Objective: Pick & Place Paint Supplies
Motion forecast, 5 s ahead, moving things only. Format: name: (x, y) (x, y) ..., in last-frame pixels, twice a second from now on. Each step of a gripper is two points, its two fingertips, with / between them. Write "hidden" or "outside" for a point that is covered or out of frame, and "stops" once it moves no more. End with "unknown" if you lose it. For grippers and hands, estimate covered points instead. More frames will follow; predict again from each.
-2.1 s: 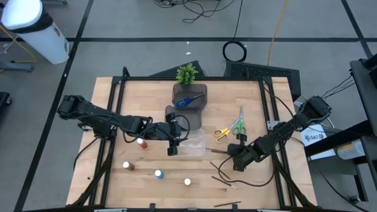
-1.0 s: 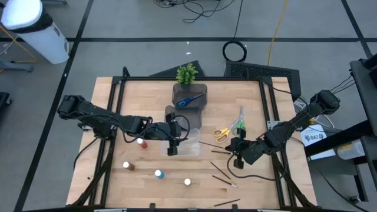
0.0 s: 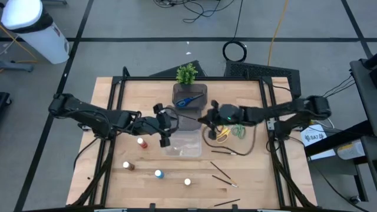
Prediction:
thin black paintbrush: (191, 118) (190, 122) (188, 126) stops
robot's right gripper: (196, 120)/(196, 120) (193, 118)/(193, 118) (197, 121)/(198, 116) (203, 117)/(204, 113) (191, 143)/(191, 141) (200, 141)/(200, 141) (216, 128)/(216, 127) (231, 135)/(233, 129) (233, 135)/(235, 130) (238, 134)/(239, 133) (232, 129)/(232, 129)

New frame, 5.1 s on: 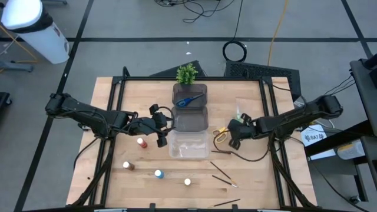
green-handled scissors: (239, 120) (214, 125) (207, 131) (207, 132) (207, 132) (203, 134) (198, 141) (195, 127) (187, 102) (179, 92) hidden
robot's left gripper: (174, 120)/(176, 127) (179, 121)/(181, 128) (195, 121)/(195, 129) (200, 131)/(197, 139) (204, 135)/(200, 142) (205, 134)/(201, 141) (203, 139)/(200, 143) (198, 124)/(198, 126) (192, 99)/(192, 100) (181, 87)/(182, 88) (185, 91)/(186, 92)
robot's right gripper: (229, 130)/(229, 130) (212, 138)/(212, 138) (212, 149)/(212, 149) (212, 152)/(212, 151) (212, 151)/(212, 151) (209, 153)/(209, 152) (207, 152)/(207, 151) (206, 146)/(205, 142) (213, 111)/(216, 109) stops

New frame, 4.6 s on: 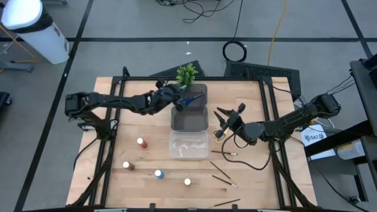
green-handled scissors: (178, 91) hidden (190, 98) stops
yellow-handled scissors: (224, 131) (224, 131) (224, 131) (224, 131) (224, 131) (226, 131) (233, 130) (233, 130) (232, 129) (229, 126) (229, 118)
robot's left gripper: (181, 88)/(181, 89) (185, 92)/(186, 94) (184, 90)/(188, 96) (187, 100)/(190, 106) (175, 104)/(176, 111) stops
robot's right gripper: (214, 110)/(216, 107) (214, 109)/(216, 107) (214, 110)/(216, 108) (215, 115)/(217, 112) (213, 136)/(215, 130) (219, 146)/(220, 142) (233, 131)/(234, 129) (225, 136)/(227, 129) (223, 139)/(225, 133) (230, 136)/(230, 135) (220, 127)/(220, 126)

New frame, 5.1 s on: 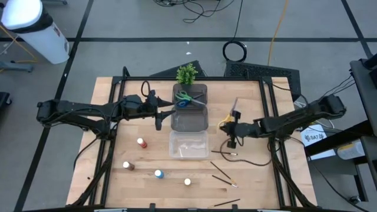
yellow-handled scissors: (229, 117) (224, 134) (224, 133) (225, 133) (225, 133) (226, 133) (228, 132) (231, 131) (227, 133) (227, 134) (226, 138)
robot's left gripper: (174, 104)/(176, 111) (174, 104)/(176, 111) (174, 104)/(176, 111) (174, 104)/(176, 111) (174, 104)/(176, 111) (174, 104)/(176, 111) (174, 104)/(176, 111) (174, 104)/(176, 111) (174, 104)/(176, 111) (180, 108)/(181, 115) (206, 116)/(207, 123)
robot's right gripper: (219, 127)/(219, 127) (215, 130)/(215, 130) (211, 140)/(210, 134) (224, 144)/(229, 135) (226, 143)/(232, 137) (236, 139)/(240, 135) (237, 138)/(240, 135) (234, 133)/(236, 131) (232, 135)/(232, 135) (233, 146)/(233, 146) (243, 140)/(243, 140)

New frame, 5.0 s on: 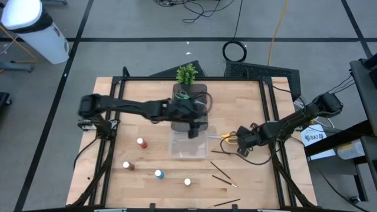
yellow-handled scissors: (226, 138) (226, 138) (227, 135) (233, 133) (234, 131) (234, 130) (232, 131) (233, 132) (235, 131) (234, 129) (232, 128)
robot's left gripper: (206, 116)/(207, 123) (211, 117)/(212, 124) (211, 125)/(211, 132) (215, 128)/(215, 135) (217, 130)/(217, 138) (217, 127)/(218, 133) (201, 117)/(201, 125) (185, 117)/(186, 125) stops
robot's right gripper: (243, 140)/(243, 140) (235, 136)/(235, 136) (243, 136)/(243, 136) (248, 133)/(248, 133) (248, 132)/(248, 132) (248, 132)/(248, 132) (245, 131)/(245, 131) (230, 132)/(231, 130) (217, 140)/(219, 134) (223, 148)/(224, 144) (232, 140)/(233, 138)

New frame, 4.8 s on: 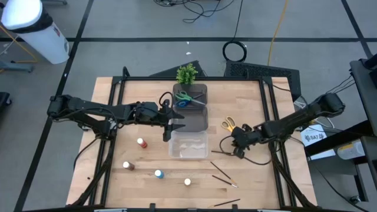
yellow-handled scissors: (232, 128) (232, 129) (232, 130) (232, 130) (231, 129) (234, 129) (233, 121) (218, 99) (194, 82) (190, 91) (187, 97)
robot's right gripper: (232, 145)/(233, 143) (228, 129)/(229, 128) (227, 129)/(230, 121) (233, 129)/(235, 125) (233, 129)/(233, 129) (226, 128)/(226, 128) (223, 119)/(223, 119) (210, 98)/(210, 97) (183, 85)/(183, 84) (182, 95)/(182, 94) (185, 102)/(184, 95)

